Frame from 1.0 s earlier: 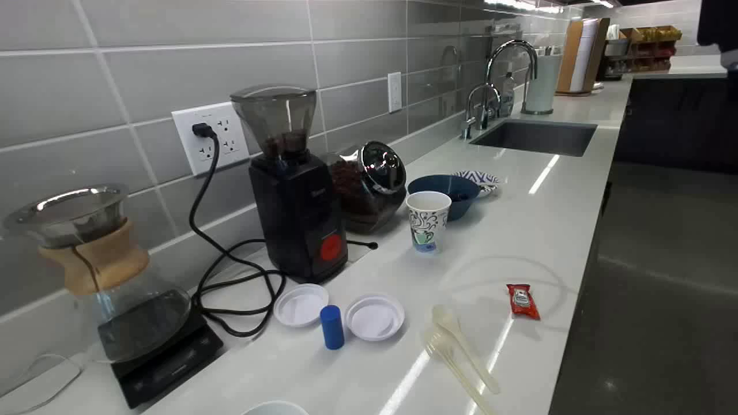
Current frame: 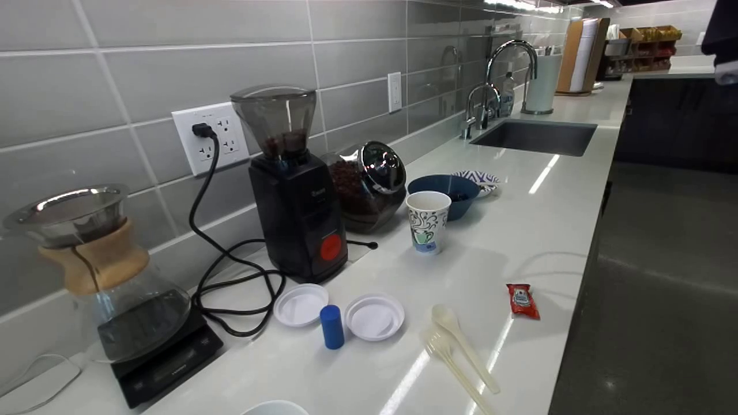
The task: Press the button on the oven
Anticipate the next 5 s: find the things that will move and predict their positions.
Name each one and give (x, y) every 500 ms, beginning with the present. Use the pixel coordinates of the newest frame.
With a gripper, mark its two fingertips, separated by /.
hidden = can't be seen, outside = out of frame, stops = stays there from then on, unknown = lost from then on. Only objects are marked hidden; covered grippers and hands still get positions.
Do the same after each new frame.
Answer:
gripper: outside/(732, 121) (719, 198)/(694, 166) (688, 239)/(670, 207) (712, 288)/(687, 255) (709, 285)/(684, 252) (681, 302)/(665, 282) (633, 300)/(629, 296) (612, 294)/(611, 294) (598, 290)/(598, 290) stops

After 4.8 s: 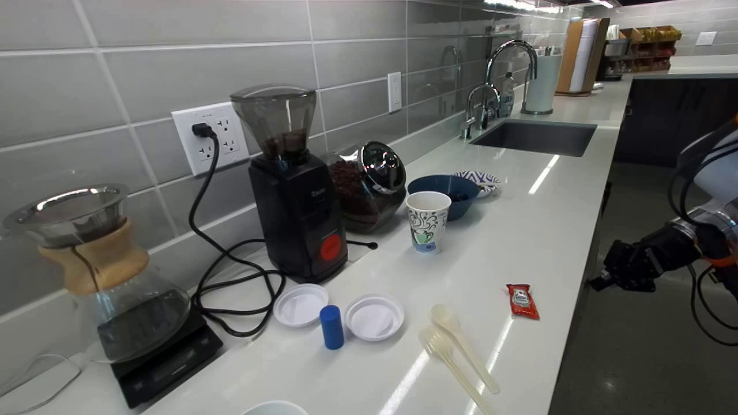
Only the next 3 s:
gripper: (594, 289)/(594, 289) (593, 289)/(592, 289) (603, 296)/(603, 296) (666, 287)/(666, 287) (708, 276)/(707, 275) (715, 272)/(702, 266) (737, 270)/(708, 259)

